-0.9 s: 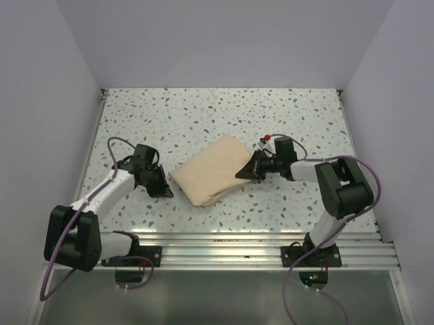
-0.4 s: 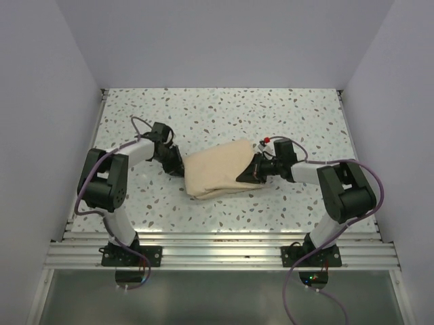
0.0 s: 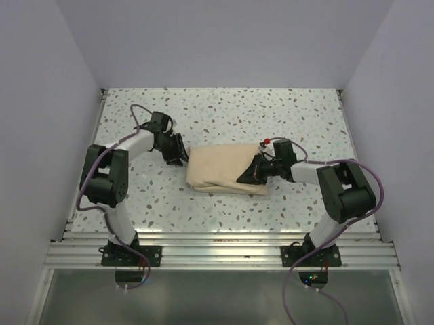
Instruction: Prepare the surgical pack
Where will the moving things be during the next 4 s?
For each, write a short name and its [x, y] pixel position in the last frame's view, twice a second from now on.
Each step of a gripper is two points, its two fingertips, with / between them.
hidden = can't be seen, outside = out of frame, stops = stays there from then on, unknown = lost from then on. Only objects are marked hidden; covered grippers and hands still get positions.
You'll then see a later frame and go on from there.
folded beige cloth pack: [227, 169] [228, 170] [228, 170] [227, 170] [224, 169] [222, 167] [223, 157] [229, 142] [230, 142]
robot's left gripper: [183, 164]/[190, 161] [177, 171]/[188, 166] [184, 179]/[193, 174] [188, 181]/[192, 179] [190, 187]/[192, 186] [191, 189]/[191, 189] [198, 175]/[198, 175] [190, 166]/[196, 163] [174, 162]/[184, 159]
robot's right gripper: [237, 182]/[238, 182] [240, 182]/[240, 183] [245, 185]/[246, 185] [246, 196]/[246, 196] [246, 195]/[246, 195] [245, 192]/[245, 193] [245, 182]/[245, 182] [246, 170]/[247, 170] [262, 174]/[275, 178]

